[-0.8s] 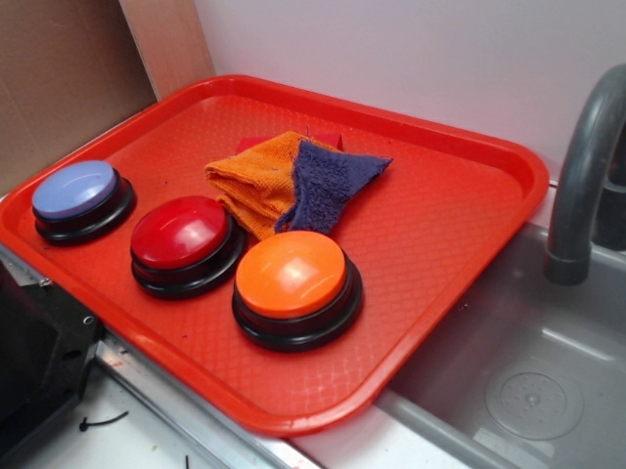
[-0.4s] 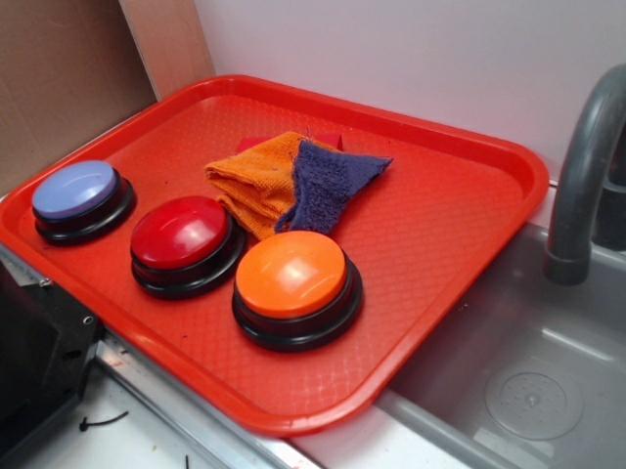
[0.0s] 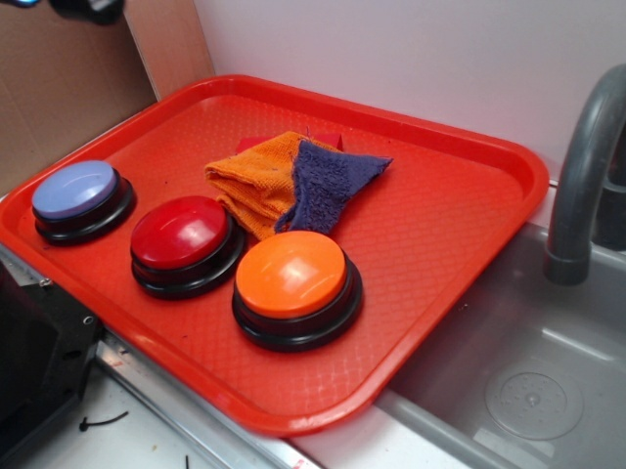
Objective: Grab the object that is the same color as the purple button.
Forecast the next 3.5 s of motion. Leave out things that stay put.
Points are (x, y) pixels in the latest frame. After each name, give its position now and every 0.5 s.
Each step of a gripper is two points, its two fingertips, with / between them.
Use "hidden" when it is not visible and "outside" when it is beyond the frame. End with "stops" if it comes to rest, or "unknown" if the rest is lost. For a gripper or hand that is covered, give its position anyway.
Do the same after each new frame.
dark purple cloth: (329, 185) (329, 185) (329, 185) (327, 188) (328, 190) (326, 189) (330, 188) (314, 151)
robot's right gripper: (43, 5)/(107, 16) (204, 69)/(276, 87) (278, 132)/(345, 161) (297, 163)/(357, 191) (309, 166)/(357, 189) (313, 166)/(351, 183) (309, 150)/(333, 163) (296, 81)/(313, 88)

